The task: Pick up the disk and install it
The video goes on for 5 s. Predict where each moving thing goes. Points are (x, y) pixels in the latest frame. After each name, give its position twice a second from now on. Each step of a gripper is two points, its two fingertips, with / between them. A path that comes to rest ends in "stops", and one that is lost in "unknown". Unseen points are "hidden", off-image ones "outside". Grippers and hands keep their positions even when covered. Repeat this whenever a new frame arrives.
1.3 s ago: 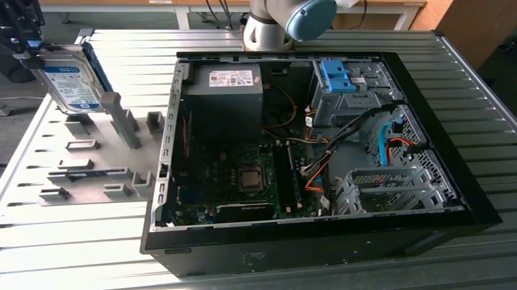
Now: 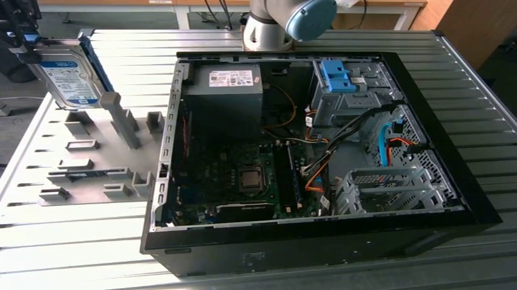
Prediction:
hard disk in blue caddy: (69, 74) (68, 72) (67, 70) (66, 68) (65, 66) (64, 65) (64, 64) (63, 64) (62, 62) stops
gripper: (46, 55)/(39, 65) (44, 52)/(37, 62) (42, 49)/(35, 59) (41, 47)/(34, 57) (40, 46)/(33, 56) (39, 45)/(32, 55) (39, 44)/(32, 54) (38, 44)/(31, 54) (37, 42)/(30, 52) stops

